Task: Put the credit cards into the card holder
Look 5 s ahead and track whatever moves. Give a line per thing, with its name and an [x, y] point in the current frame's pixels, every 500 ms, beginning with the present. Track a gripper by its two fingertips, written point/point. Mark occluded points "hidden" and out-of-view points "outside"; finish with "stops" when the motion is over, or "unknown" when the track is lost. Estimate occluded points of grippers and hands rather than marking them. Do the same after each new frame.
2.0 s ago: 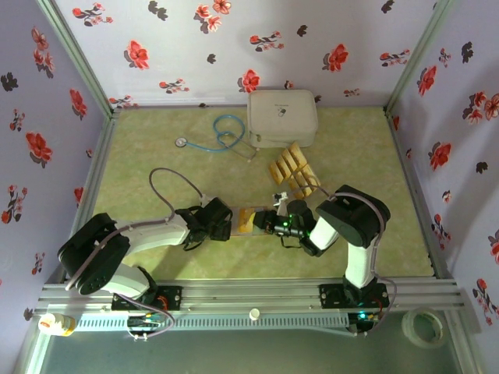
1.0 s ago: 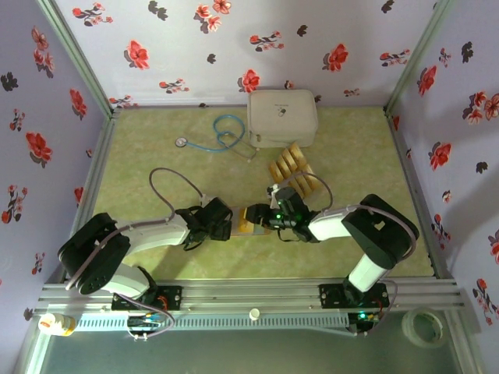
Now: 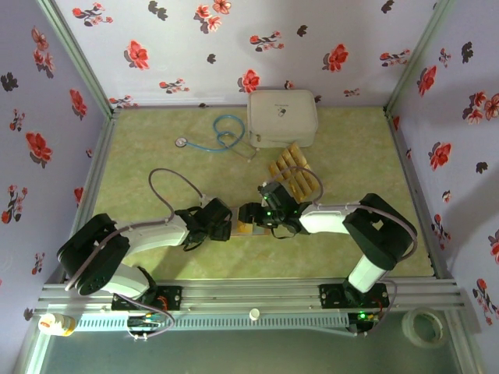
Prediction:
robot's left gripper: [201, 225]/[224, 228] [204, 223]/[227, 227] [204, 223]/[227, 226] [203, 222]/[227, 226] [203, 221]/[226, 224] [203, 221]/[226, 224] [203, 221]/[226, 223] [203, 221]/[226, 223] [203, 221]/[225, 223] [203, 221]/[225, 223] [189, 221]/[212, 220]
robot's right gripper: [241, 215]/[254, 218] [253, 213]/[267, 215] [241, 177]/[255, 177] [229, 146]/[242, 143] [248, 153]/[266, 150] [254, 182]/[268, 186] [253, 205]/[266, 208] [250, 213]/[262, 216] [242, 213]/[253, 215] [237, 211]/[249, 213] [242, 211]/[254, 213]

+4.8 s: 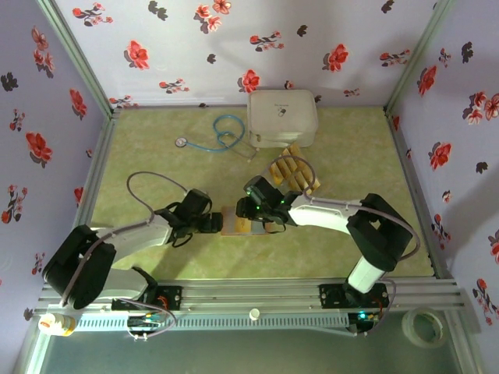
tan card holder with clear sleeves: [246, 221] [246, 221] [242, 223] [239, 224] [239, 224] [239, 224] [239, 224] [238, 225] stops
gold credit card: [243, 221] [243, 221] [238, 222] [232, 224] [231, 224] [229, 225] [228, 225] [227, 226] stops
robot's left gripper: [195, 220]/[218, 220] [189, 220]/[213, 220] [189, 220]/[213, 220] [189, 220]/[212, 220] [189, 220]/[212, 220] [186, 220]/[209, 218] stops
robot's right gripper: [241, 210]/[253, 212] [243, 214]/[255, 216] [237, 215]/[248, 217] [229, 217]/[240, 218] [225, 214]/[238, 216] [241, 214]/[242, 214] [239, 216]/[239, 216] [237, 218]/[237, 218] [235, 219]/[235, 219] stops

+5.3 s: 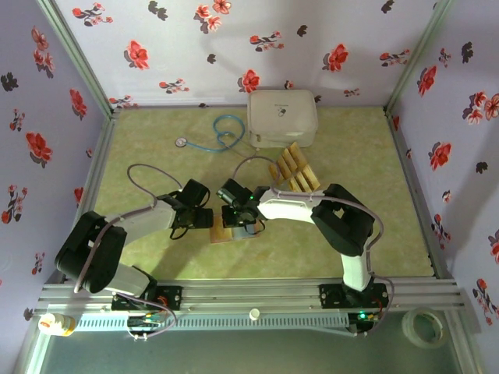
robot's left gripper: [186, 221]/[207, 220] [184, 217]/[207, 215] [188, 207]/[212, 203] [200, 221]/[223, 218] [206, 222]/[230, 221] [210, 221]/[233, 222] [212, 221]/[236, 222] [211, 220]/[235, 222] [210, 220]/[234, 222] [209, 216]/[233, 218] [206, 218]/[231, 220]
robot's right gripper: [231, 221]/[231, 221] [231, 212]/[240, 211] [243, 208]/[254, 208] [241, 209]/[248, 209] [242, 209]/[248, 209] [243, 212]/[248, 212] [243, 215]/[248, 215] [242, 215]/[246, 215] [240, 215]/[245, 215] [240, 208]/[244, 208] [247, 211]/[247, 211]

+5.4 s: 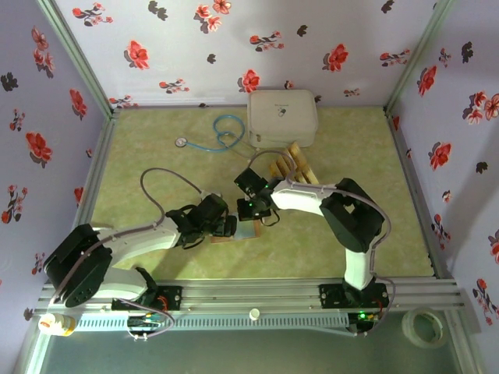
robot's left gripper: [207, 220]/[231, 223] [208, 221]/[232, 224] [209, 222]/[233, 226] [210, 224]/[233, 229] [210, 224]/[232, 229] [210, 224]/[232, 229] [210, 224]/[232, 229] [195, 211]/[222, 212] [186, 212]/[213, 210] stops
robot's right gripper: [245, 216]/[245, 216] [242, 217]/[242, 217] [242, 217]/[242, 217] [239, 218]/[240, 218] [236, 208]/[245, 208] [237, 214]/[248, 214] [233, 214]/[241, 215] [224, 213]/[233, 214] [213, 218]/[222, 219] [213, 217]/[224, 217] [248, 203]/[260, 202]

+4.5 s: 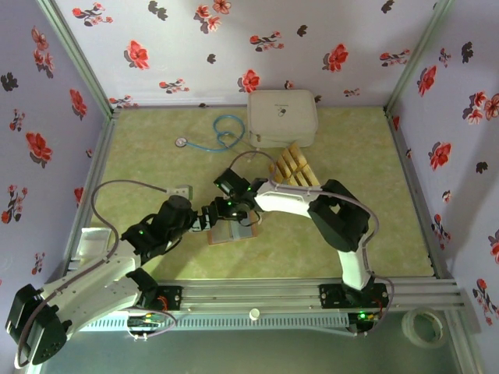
tan card holder with clear sleeves: [232, 228] [232, 228] [237, 226] [245, 224] stops
gold credit card: [296, 190] hidden hidden hidden [296, 190] [296, 190] [296, 190] [295, 190] [296, 189] [297, 187] [286, 185]
robot's left gripper: [186, 210]/[212, 209] [187, 212]/[214, 210] [192, 213]/[219, 212] [199, 211]/[225, 211] [203, 199]/[229, 200] [197, 203]/[224, 202] [197, 204]/[224, 202] stops
robot's right gripper: [213, 216]/[225, 217] [249, 203]/[261, 203] [268, 215]/[268, 215] [275, 213]/[285, 212] [280, 175]/[311, 173] [294, 179]/[304, 177] [298, 185]/[302, 184] [298, 187]/[300, 187] [297, 186]/[297, 186] [297, 185]/[297, 185] [287, 181]/[287, 181]

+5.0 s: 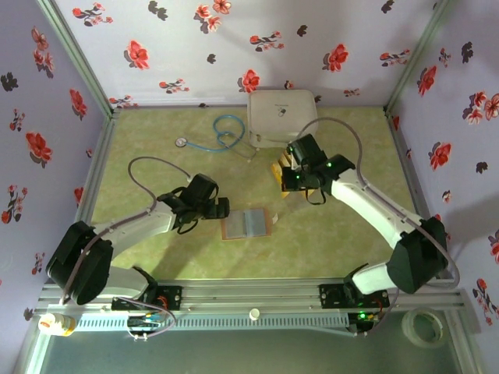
gold credit card: [286, 185] [252, 202] [252, 204] [251, 209] [251, 211] [250, 212] [249, 215] [249, 218] [248, 222] stops
robot's left gripper: [196, 207]/[223, 206] [200, 218]/[226, 219] [202, 222]/[229, 225] [201, 224]/[228, 227] [198, 226]/[225, 229] stops
robot's right gripper: [287, 181]/[287, 181] [258, 202]/[258, 202] [258, 206]/[258, 206] [259, 211]/[259, 211] [257, 212]/[257, 212] [256, 212]/[256, 212] [256, 214]/[256, 214] [255, 217]/[255, 217] [255, 222]/[255, 222] stops

